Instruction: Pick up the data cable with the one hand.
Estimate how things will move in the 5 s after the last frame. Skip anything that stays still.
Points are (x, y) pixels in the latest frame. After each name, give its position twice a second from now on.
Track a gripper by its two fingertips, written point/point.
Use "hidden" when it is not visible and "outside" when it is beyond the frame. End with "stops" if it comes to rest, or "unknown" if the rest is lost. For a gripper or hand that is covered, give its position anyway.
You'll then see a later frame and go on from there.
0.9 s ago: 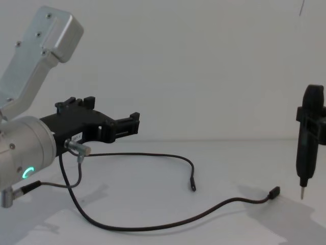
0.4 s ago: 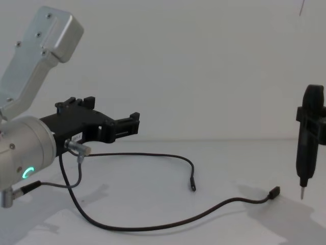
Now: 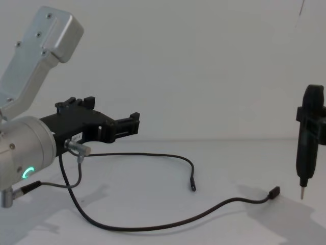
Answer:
black tester pen: (309, 138) (309, 138) (309, 138) (309, 138) (309, 138) (309, 138) (309, 138) (309, 138) (309, 138) (309, 138) (309, 126)
left gripper: (136, 121)/(91, 104) (138, 122)/(94, 104) (150, 125)/(107, 105) (167, 141)/(128, 117) (196, 164)/(157, 138) (223, 181)/(183, 156) (241, 197)/(203, 174) (244, 202)/(214, 182) (243, 204)/(223, 189) (240, 202)/(233, 196) (242, 194)/(238, 190)
right gripper: (307, 121)/(298, 114) (307, 121)/(298, 114) (307, 121)/(298, 114) (307, 121)/(298, 114) (307, 121)/(298, 114) (307, 121)/(298, 114) (307, 121)/(298, 114) (307, 121)/(298, 114) (307, 121)/(298, 114) (307, 121)/(298, 114) (308, 109)/(300, 102)

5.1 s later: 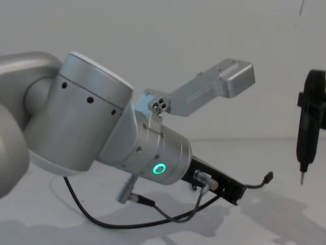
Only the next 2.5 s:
black data cable: (150, 190) (149, 176) (147, 166) (146, 163) stops
black tester pen: (310, 123) (313, 77) (312, 50) (308, 45) (301, 48) (296, 47)
left gripper: (242, 192)/(238, 188) (234, 156)/(230, 152) (222, 141)/(218, 136) (217, 136)/(213, 131) (215, 134)/(211, 129) (215, 134)/(210, 129)
right gripper: (308, 106)/(300, 100) (313, 57)/(305, 51) (314, 25)/(307, 21) (312, 20)/(304, 18) (304, 25)/(297, 23) (298, 22)/(291, 20)

